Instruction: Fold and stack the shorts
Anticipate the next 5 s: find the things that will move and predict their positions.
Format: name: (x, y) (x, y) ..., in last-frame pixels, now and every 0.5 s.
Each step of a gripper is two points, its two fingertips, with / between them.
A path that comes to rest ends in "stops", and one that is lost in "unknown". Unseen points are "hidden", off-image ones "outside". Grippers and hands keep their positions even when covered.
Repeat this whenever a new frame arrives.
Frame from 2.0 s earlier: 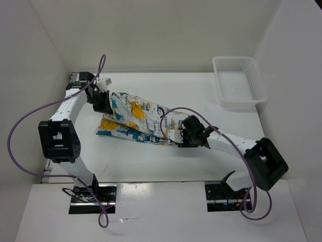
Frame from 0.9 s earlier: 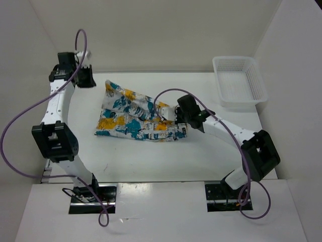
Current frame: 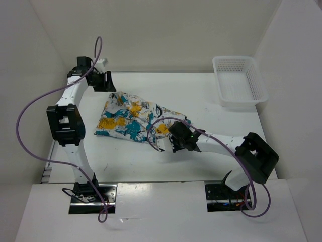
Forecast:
robot's left gripper: (109, 91)/(117, 91) (116, 92)/(127, 93) (125, 98)/(125, 98) (113, 110)/(113, 110) (102, 136)/(106, 136) (97, 111)/(108, 113) (97, 131)/(108, 132) (103, 137)/(103, 137) (107, 136)/(108, 136) (103, 137)/(110, 136) (107, 140)/(110, 139)
robot's right gripper: (181, 140)/(181, 140) (181, 141)/(181, 141) (181, 141)/(181, 141) (181, 141)/(181, 141) (182, 145)/(180, 138) (172, 125)/(176, 108) (181, 124)/(192, 115) (184, 120)/(184, 120) (178, 96)/(190, 91) (181, 116)/(193, 116) (179, 121)/(187, 124)

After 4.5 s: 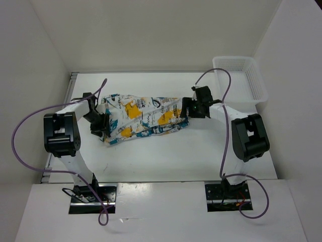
printed white, teal and yellow shorts: (141, 116) (140, 118) (143, 119) (145, 119) (146, 119) (146, 119) (146, 119) (142, 123) (141, 123) stops
robot's left gripper: (103, 137)/(110, 136) (107, 140)/(110, 139) (107, 138)/(107, 138) (104, 139)/(108, 138) (105, 125)/(111, 124) (116, 143)/(120, 141) (115, 123)/(115, 123) (108, 149)/(108, 149) (101, 136)/(109, 135) (103, 129)/(112, 128) (108, 129)/(108, 129)
robot's right gripper: (181, 116)/(193, 116) (179, 121)/(187, 124) (188, 126)/(188, 126) (192, 125)/(196, 126) (187, 128)/(197, 128) (187, 128)/(197, 128) (186, 130)/(196, 130) (181, 131)/(190, 131) (184, 133)/(184, 133) stops

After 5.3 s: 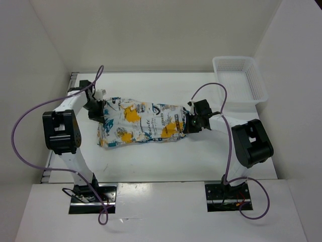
printed white, teal and yellow shorts: (139, 123) (139, 123) (139, 121) (143, 119) (152, 119) (167, 116) (182, 113) (183, 113) (177, 117) (172, 118) (171, 118)
robot's left gripper: (104, 123)/(104, 123) (102, 130)/(104, 130) (100, 130)/(105, 129) (103, 121)/(106, 121) (124, 106)/(130, 107) (162, 107)/(167, 109) (150, 108)/(156, 110) (146, 113)/(153, 115) (153, 115)/(156, 115) stops
robot's right gripper: (184, 132)/(185, 132) (180, 132)/(187, 132) (184, 131)/(184, 131) (188, 122)/(188, 122) (204, 112)/(204, 112) (219, 103)/(219, 103) (227, 97)/(227, 97) (221, 94)/(221, 94) (195, 99)/(195, 99) (170, 113)/(170, 113) (161, 124)/(162, 121)

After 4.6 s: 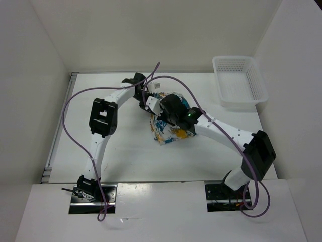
printed white, teal and yellow shorts: (171, 118) (171, 118) (168, 119) (168, 119) (168, 119) (167, 110) (164, 107) stops
robot's left gripper: (154, 114)/(155, 114) (154, 113)/(156, 114) (134, 101)/(144, 101) (141, 119)/(150, 118) (148, 124)/(150, 124) (154, 103)/(154, 103) (154, 96)/(155, 97) (142, 98)/(146, 98) (135, 94)/(147, 97) (140, 114)/(151, 118) (141, 114)/(151, 116)
robot's right gripper: (168, 115)/(168, 115) (160, 129)/(163, 119) (150, 121)/(157, 108) (172, 137)/(176, 125) (175, 142)/(177, 133) (177, 141)/(177, 140) (177, 139)/(177, 139) (175, 129)/(176, 126) (177, 111)/(180, 106) (171, 91)/(176, 88) (172, 89)/(177, 87)

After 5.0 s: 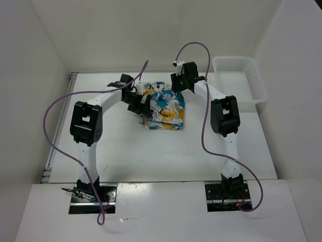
robot's left gripper: (141, 114)/(151, 116) (145, 118)/(149, 118) (147, 120)/(147, 120) (146, 127)/(153, 128) (139, 102)/(149, 104) (142, 102)/(152, 104) (147, 102)/(152, 104) (148, 96)/(150, 96) (140, 93)/(147, 94) (133, 96)/(144, 98) (129, 107)/(135, 108)
robot's right gripper: (172, 89)/(177, 87) (173, 88)/(180, 85) (177, 92)/(177, 92) (174, 86)/(180, 86) (176, 90)/(187, 88) (183, 122)/(192, 120) (182, 125)/(190, 123) (185, 122)/(185, 122) (183, 125)/(188, 124) (182, 120)/(192, 113) (188, 115)/(199, 110)

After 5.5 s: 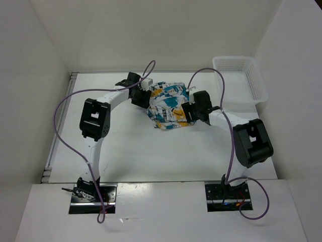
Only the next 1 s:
robot's left gripper: (142, 106)/(149, 109) (129, 103)/(141, 105) (101, 79)/(116, 81)
robot's right gripper: (187, 117)/(198, 112) (180, 121)/(191, 115) (193, 91)/(207, 83)

